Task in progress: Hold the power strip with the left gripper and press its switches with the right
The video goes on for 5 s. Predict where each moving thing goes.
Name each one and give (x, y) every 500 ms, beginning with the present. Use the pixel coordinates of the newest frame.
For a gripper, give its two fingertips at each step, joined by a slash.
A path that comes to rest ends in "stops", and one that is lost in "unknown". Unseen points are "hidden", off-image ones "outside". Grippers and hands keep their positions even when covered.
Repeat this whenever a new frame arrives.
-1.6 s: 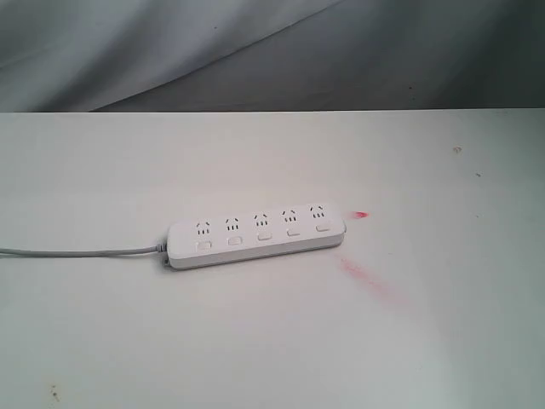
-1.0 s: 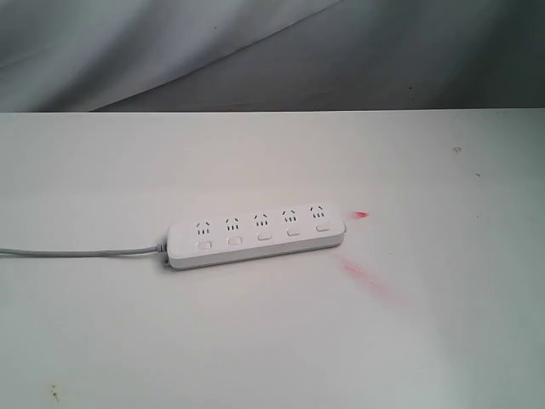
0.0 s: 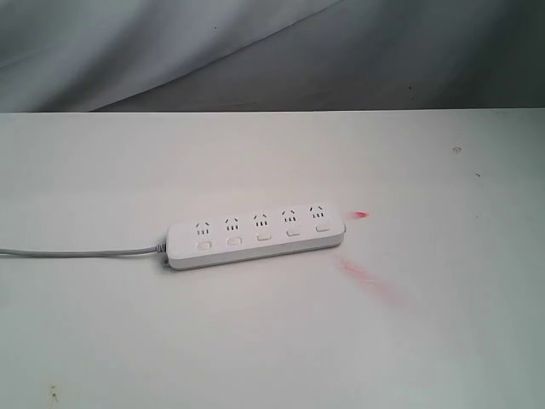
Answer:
robot's left gripper: outside (98, 141)/(98, 141) (210, 154)/(210, 154) (233, 228)/(233, 228) (220, 243)/(220, 243) stops
robot's right gripper: outside (490, 125)/(490, 125) (368, 148)/(368, 148) (326, 193)/(326, 193) (327, 203)/(327, 203) (329, 213)/(329, 213) (312, 215)/(312, 215) (320, 220)/(320, 220) (318, 221)/(318, 221) (322, 223)/(322, 223) (325, 230)/(325, 230)

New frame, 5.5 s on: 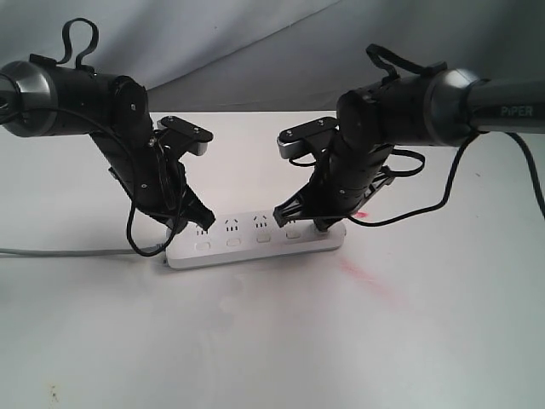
robot's right gripper: (319, 226)/(319, 226) (319, 229)/(319, 229) (319, 230)/(319, 230) (286, 223)/(286, 223) (282, 229)/(282, 229) (291, 225)/(291, 225) (292, 233)/(292, 233) (293, 233)/(293, 233) (265, 231)/(265, 231) (260, 235)/(260, 235) (261, 237)/(261, 237)

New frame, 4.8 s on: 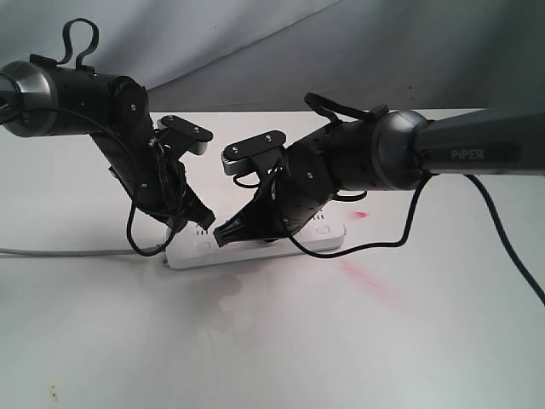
robot's left gripper: (219, 241)/(219, 241) (219, 241)/(219, 241) (219, 241)/(219, 241) (222, 196)/(222, 196) (113, 190)/(113, 190) outside outside outside outside outside outside
robot's right gripper: (259, 235)/(259, 235) (263, 241)/(263, 241) (286, 159)/(286, 159) (386, 215)/(386, 215) outside outside outside outside outside stops

